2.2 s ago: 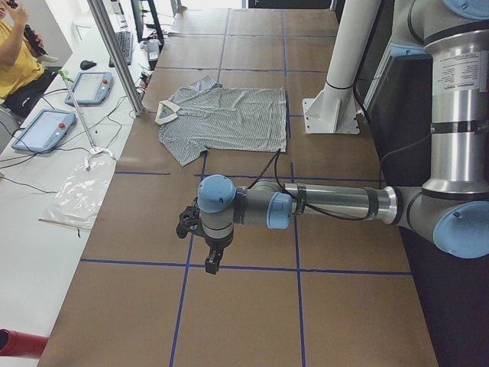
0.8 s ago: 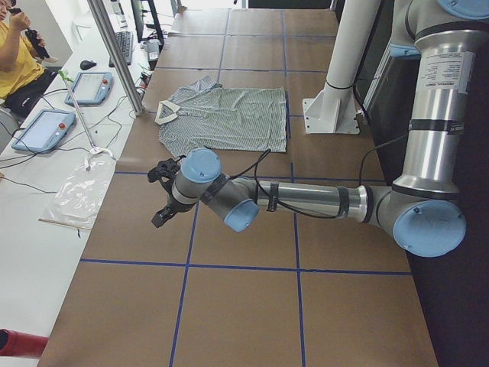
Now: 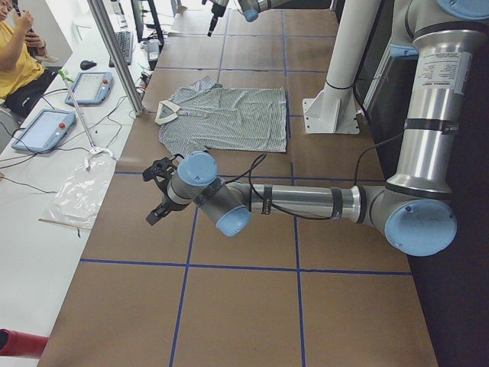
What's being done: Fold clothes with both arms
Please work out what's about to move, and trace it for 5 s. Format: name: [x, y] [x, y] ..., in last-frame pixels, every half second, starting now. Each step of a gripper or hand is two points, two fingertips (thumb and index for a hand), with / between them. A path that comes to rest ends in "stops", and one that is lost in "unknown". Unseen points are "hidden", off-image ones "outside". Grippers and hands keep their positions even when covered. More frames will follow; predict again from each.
hand on the left: [21, 13]/[31, 13] [21, 14]/[31, 17] [22, 16]/[32, 19] [24, 17]/[33, 20] [26, 16]/[35, 19] [28, 15]/[37, 17] [26, 15]/[35, 18] [24, 16]/[33, 20] [22, 17]/[32, 22] [23, 17]/[34, 22] [26, 18]/[36, 23]
robot's left gripper: [154, 220]/[176, 203] [154, 220]/[176, 203] [154, 220]/[176, 203] [154, 220]/[176, 203] [155, 220]/[176, 204] [155, 221]/[177, 204] [155, 221]/[177, 204] [155, 221]/[177, 204] [155, 222]/[177, 205] [155, 221]/[176, 204] [151, 204]/[174, 190]
robot's right gripper: [209, 37]/[211, 32] [200, 67]/[202, 63] [203, 75]/[205, 71] [205, 77]/[207, 73] [206, 78]/[208, 75] [206, 77]/[206, 77] [201, 74]/[201, 74] [196, 82]/[196, 82] [192, 88]/[192, 88] [189, 92]/[192, 88] [187, 92]/[194, 82]

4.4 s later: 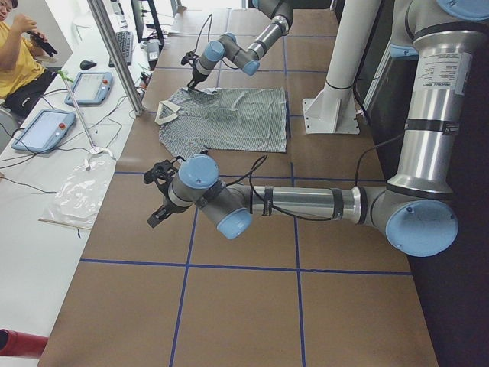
hand on the left: [23, 17]/[34, 22] [25, 18]/[36, 23] [28, 19]/[38, 24] [29, 21]/[39, 25] [30, 23]/[40, 27] [30, 24]/[40, 28] [30, 24]/[40, 27] [31, 25]/[41, 27] [32, 26]/[41, 27] stops
robot's left gripper: [155, 221]/[177, 204] [151, 207]/[174, 192] [156, 185]/[172, 169] [170, 165]/[175, 154] [181, 160]/[183, 152] [183, 164]/[184, 157] [182, 167]/[183, 160] [181, 167]/[182, 161] [181, 162]/[181, 161] [183, 146]/[183, 146] [188, 129]/[188, 128]
robot's right gripper: [189, 91]/[191, 89] [187, 93]/[194, 83] [190, 77]/[194, 66] [198, 52]/[198, 44] [201, 48]/[201, 40] stops

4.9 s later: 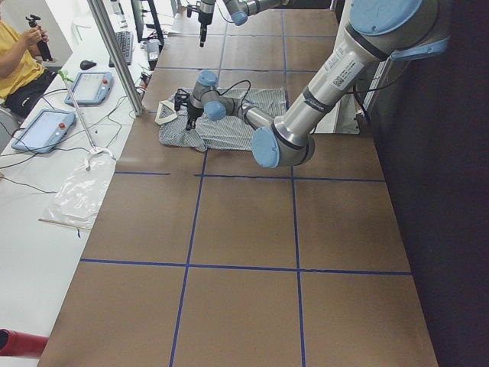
robot's left gripper: [188, 131]/[188, 130] [187, 129]/[189, 123] [197, 125]/[203, 112] [219, 129]/[225, 114] [252, 142]/[255, 127] [274, 149]/[274, 140] [279, 153]/[279, 144] [280, 153]/[280, 146] [280, 153]/[280, 147] [283, 154]/[283, 149] [284, 149]/[284, 149]
robot's right gripper: [202, 47]/[201, 40] [202, 49]/[202, 41] [212, 60]/[214, 54] [252, 75]/[255, 69] [276, 81]/[279, 75] stops

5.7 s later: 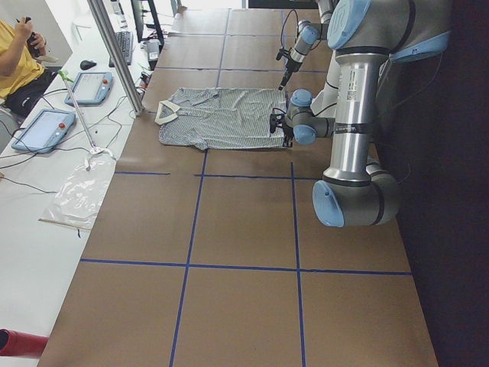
striped polo shirt: [223, 119] [223, 119] [223, 118] [224, 118] [229, 117] [235, 115] [236, 115] [232, 116] [228, 116] stops
hand on the left: [22, 20]/[31, 23] [22, 21]/[32, 25] [21, 21]/[31, 25] [19, 21]/[29, 24] [22, 23]/[32, 26] [26, 25]/[34, 28] [29, 26]/[37, 29] [32, 27]/[41, 30] [35, 28]/[44, 31] [34, 25]/[43, 28] [33, 22]/[42, 25]
robot's left gripper: [284, 146]/[284, 145] [284, 145]/[284, 145] [284, 146]/[284, 145] [285, 143]/[285, 143] [294, 119]/[294, 118] [300, 93]/[300, 93] [263, 96]/[263, 96] [233, 105]/[233, 104] [207, 124]/[207, 124] [199, 139]/[199, 139] [200, 140]/[200, 140]
robot's right gripper: [280, 90]/[282, 86] [280, 92]/[282, 87] [280, 92]/[282, 89] [281, 88]/[281, 88] [287, 67]/[287, 67] [293, 46]/[293, 46] [270, 54]/[270, 53] [241, 58]/[241, 58] [221, 74]/[222, 73] [218, 81]/[218, 81] [217, 83]/[217, 83]

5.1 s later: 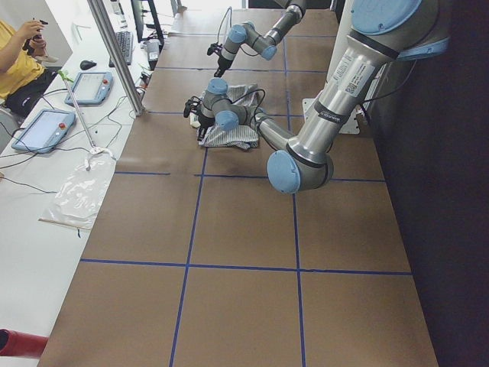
striped polo shirt: [227, 116] [227, 116] [226, 116] [226, 116] [226, 116] [226, 116] [221, 124] [214, 133] [207, 138] [199, 143] [194, 147]
hand on the left: [33, 21]/[42, 24] [32, 22]/[41, 25] [32, 23]/[40, 25] [31, 23]/[40, 25] [31, 22]/[40, 25] [31, 22]/[40, 25] [27, 20]/[36, 24] [22, 18]/[32, 23] stops
robot's left gripper: [200, 140]/[200, 139] [212, 141]/[217, 129] [241, 146]/[244, 132] [252, 145]/[253, 140] [254, 145]/[255, 140] [255, 143]/[255, 143] [234, 152]/[234, 151] [185, 169]/[185, 169] [151, 170]/[151, 170] [145, 178]/[146, 175] [139, 177]/[151, 165]
robot's right gripper: [216, 83]/[216, 82] [210, 79]/[214, 72] [210, 77]/[214, 69] [210, 77]/[214, 68] [211, 77]/[214, 68] [211, 77]/[214, 68] [211, 77]/[215, 69] [211, 77]/[215, 69] [211, 77]/[215, 69] [212, 79]/[216, 71] [205, 89]/[211, 83]

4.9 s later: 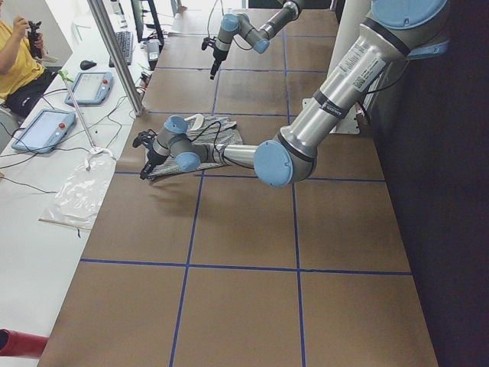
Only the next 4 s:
striped polo shirt: [194, 147] [194, 147] [194, 147] [194, 147] [195, 147] [199, 141] [207, 132] [212, 126] [217, 120]
hand on the left: [20, 19]/[29, 24] [22, 20]/[32, 23] [25, 21]/[34, 23] [26, 22]/[35, 24] [24, 25]/[33, 27] [26, 27]/[34, 30] [29, 27]/[38, 31] [26, 23]/[34, 27] [22, 19]/[31, 23]
robot's left gripper: [139, 178]/[148, 169] [140, 175]/[153, 163] [141, 176]/[153, 164] [142, 180]/[154, 167] [143, 181]/[155, 168] [143, 179]/[156, 167] [144, 176]/[156, 164] stops
robot's right gripper: [208, 84]/[214, 77] [200, 101]/[206, 98] [199, 113]/[205, 109] [196, 117]/[203, 114] [197, 117]/[201, 115] [199, 113]/[200, 113] [215, 99]/[216, 98] [233, 92]/[234, 92] [241, 88]/[244, 82]

